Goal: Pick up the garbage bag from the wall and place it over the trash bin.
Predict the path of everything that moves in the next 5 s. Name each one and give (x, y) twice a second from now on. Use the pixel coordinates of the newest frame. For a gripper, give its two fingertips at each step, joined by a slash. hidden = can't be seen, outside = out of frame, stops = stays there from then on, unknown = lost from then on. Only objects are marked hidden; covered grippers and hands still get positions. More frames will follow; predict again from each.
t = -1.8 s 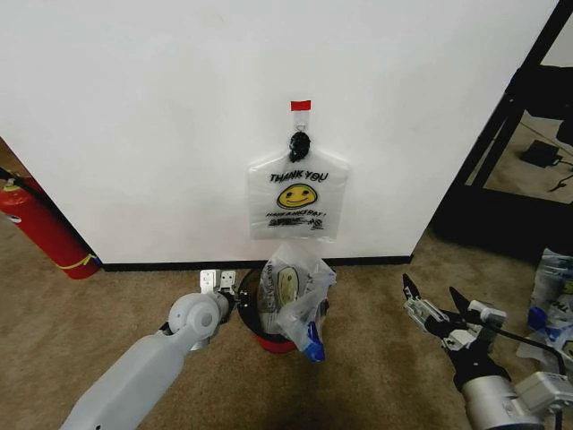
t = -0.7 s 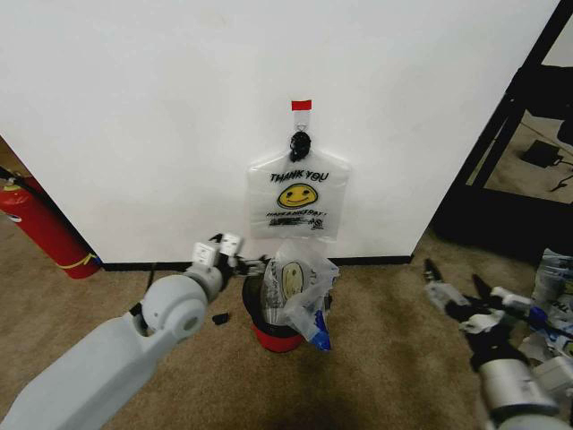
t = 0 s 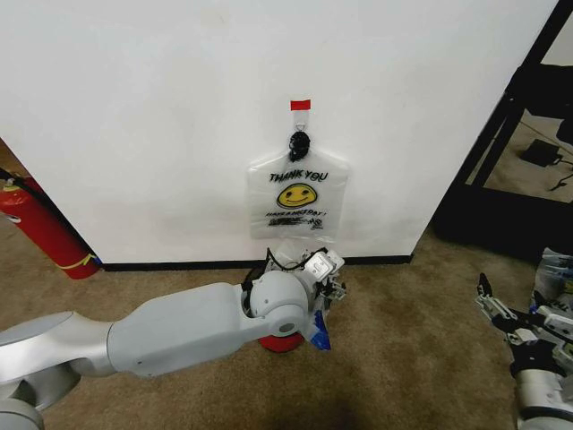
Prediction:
clear smiley plastic bag with blue edges: (298, 289) (298, 291) (298, 292) (299, 293) (299, 294) (299, 293) (299, 292) (300, 292) (301, 291) (304, 296) (312, 293)
red trash bin with black rim: (285, 307) (285, 307) (285, 307) (285, 307) (285, 307) (285, 307) (285, 307) (285, 307) (285, 307) (289, 311) (305, 307)
robot's left gripper: (319, 256)/(344, 281) (308, 272)/(327, 288) (313, 280)/(318, 284) (315, 281)/(315, 281) (317, 279)/(317, 279) (311, 280)/(311, 280) (308, 280)/(308, 280) (307, 279)/(307, 279) (305, 279)/(305, 279) (297, 281)/(297, 281) (287, 282)/(287, 282)
robot's right gripper: (535, 291)/(488, 276) (527, 286)/(481, 271) (503, 290)/(460, 277) (434, 292)/(398, 290) (378, 281)/(348, 287) (355, 280)/(327, 286) (337, 281)/(311, 288) (330, 291)/(310, 296) (321, 293)/(312, 295) (319, 296)/(318, 296) (336, 287)/(336, 287)

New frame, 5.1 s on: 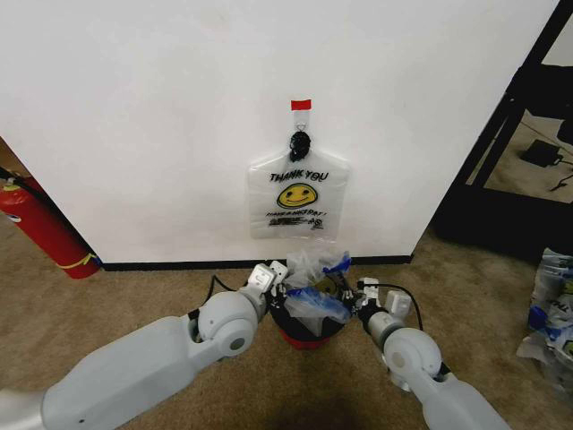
clear smiley plastic bag with blue edges: (314, 292) (321, 291) (334, 289) (337, 289) (340, 291) (342, 291) (343, 291) (344, 292) (337, 291) (333, 290) (330, 289)
red trash bin with black rim: (309, 305) (320, 305) (328, 304) (330, 305) (334, 305) (335, 306) (336, 306) (336, 307) (332, 309) (333, 304) (336, 297)
robot's left gripper: (281, 281)/(281, 282) (274, 287)/(274, 287) (293, 277)/(310, 290) (311, 255)/(339, 284) (328, 256)/(346, 288) (356, 260)/(372, 292) (357, 267)/(363, 282) (359, 279)/(359, 279) (344, 251)/(344, 251) (300, 250)/(300, 250) (280, 263)/(280, 263)
robot's right gripper: (342, 285)/(342, 285) (357, 287)/(356, 287) (362, 287)/(362, 287) (364, 288)/(364, 288) (366, 291)/(366, 291) (366, 291)/(366, 290) (368, 290)/(368, 290) (367, 290)/(367, 290) (367, 294)/(367, 294) (364, 293)/(364, 293) (369, 280)/(369, 280)

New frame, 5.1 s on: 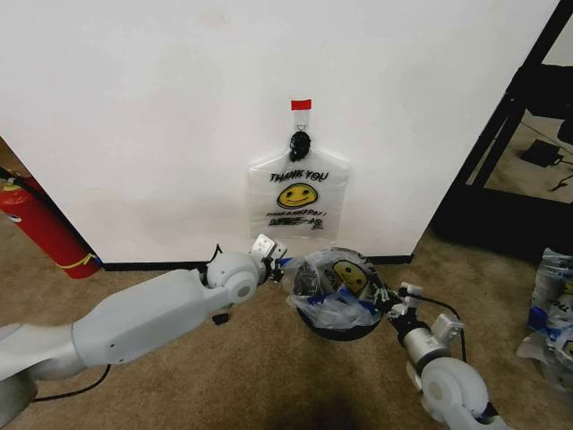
clear smiley plastic bag with blue edges: (329, 288) (336, 276) (338, 280) (336, 288) (337, 288) (337, 288) (341, 284) (341, 286) (343, 292) stops
red trash bin with black rim: (337, 296) (343, 285) (343, 291) (342, 299) (343, 298) (343, 298) (346, 295) stops
robot's left gripper: (278, 266)/(278, 266) (276, 278)/(277, 278) (266, 248)/(283, 259) (331, 268)/(358, 297) (326, 283)/(343, 299) (334, 295)/(337, 298) (330, 304)/(330, 304) (326, 328)/(326, 328) (326, 342)/(326, 342) (318, 338)/(318, 338) (299, 329)/(310, 340)
robot's right gripper: (375, 276)/(375, 276) (382, 272)/(382, 272) (382, 277)/(382, 277) (380, 285)/(379, 285) (382, 283)/(381, 283) (382, 284)/(382, 284) (383, 283)/(382, 283) (384, 284)/(383, 284) (382, 285)/(382, 285) (381, 290)/(381, 290) (386, 284)/(386, 284)

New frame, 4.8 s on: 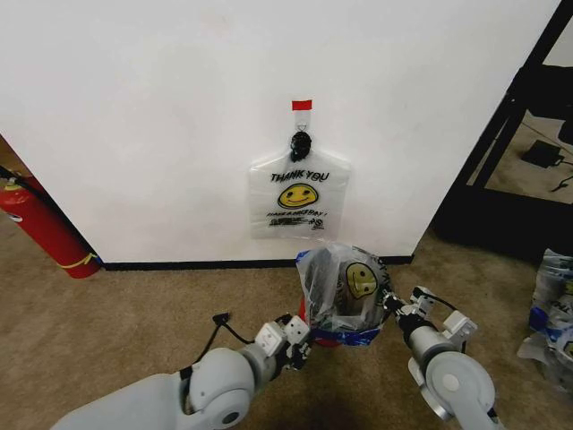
robot's left gripper: (309, 334)/(314, 339) (284, 311)/(306, 328) (290, 300)/(314, 302) (299, 308)/(314, 311) (307, 306)/(307, 306) (308, 299)/(308, 299) (297, 310)/(297, 310) (282, 303)/(282, 303) (284, 292)/(297, 290) (272, 286)/(292, 281) (279, 267)/(297, 259)

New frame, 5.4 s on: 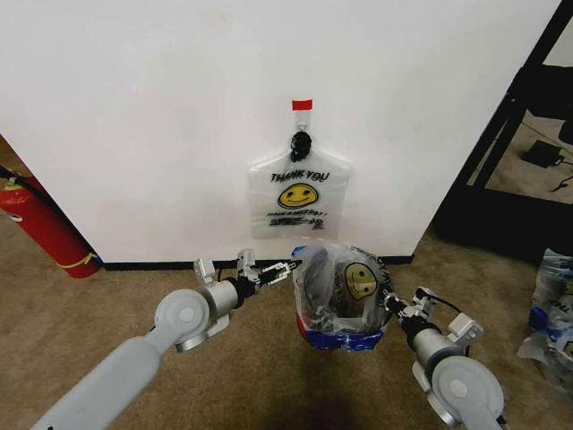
robot's left gripper: (281, 270)/(299, 262) (293, 268)/(302, 264) (301, 264)/(301, 264) (292, 264)/(292, 264) (288, 281)/(288, 281) (266, 272)/(276, 271) (290, 256)/(306, 261) (325, 277)/(325, 277) (342, 289)/(342, 289) (332, 299)/(332, 299) (330, 305)/(330, 305)

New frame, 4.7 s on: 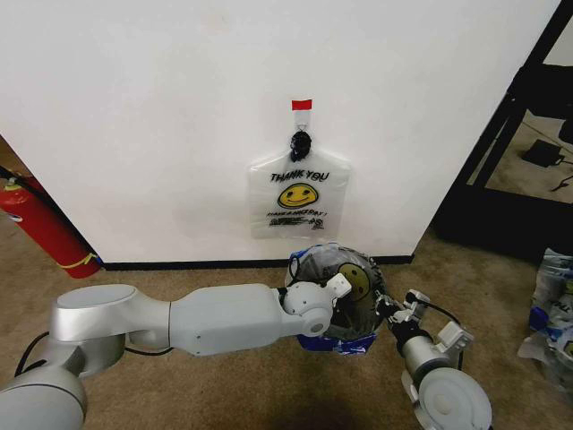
clear smiley plastic bag with blue edges: (335, 298) (329, 300) (324, 302) (321, 303) (329, 299) (326, 301) (323, 302) (320, 304) (316, 304) stops
red trash bin with black rim: (337, 299) (332, 301) (327, 304) (324, 305) (330, 302) (328, 303) (327, 304) (324, 305) (319, 305) (319, 305) (314, 308)
robot's left gripper: (331, 300)/(331, 300) (327, 307)/(327, 307) (329, 308)/(329, 308) (326, 312)/(326, 312) (340, 306)/(340, 306) (326, 247)/(327, 247) (257, 241)/(261, 242) (260, 254)/(277, 253) (258, 254)/(281, 252) (266, 257)/(279, 256) (277, 254)/(277, 254)
robot's right gripper: (377, 285)/(377, 285) (372, 286)/(372, 286) (366, 289)/(366, 289) (364, 289)/(364, 289) (371, 288)/(370, 288) (371, 292)/(371, 292) (367, 295)/(367, 295) (363, 295)/(363, 294) (359, 293)/(359, 293) stops

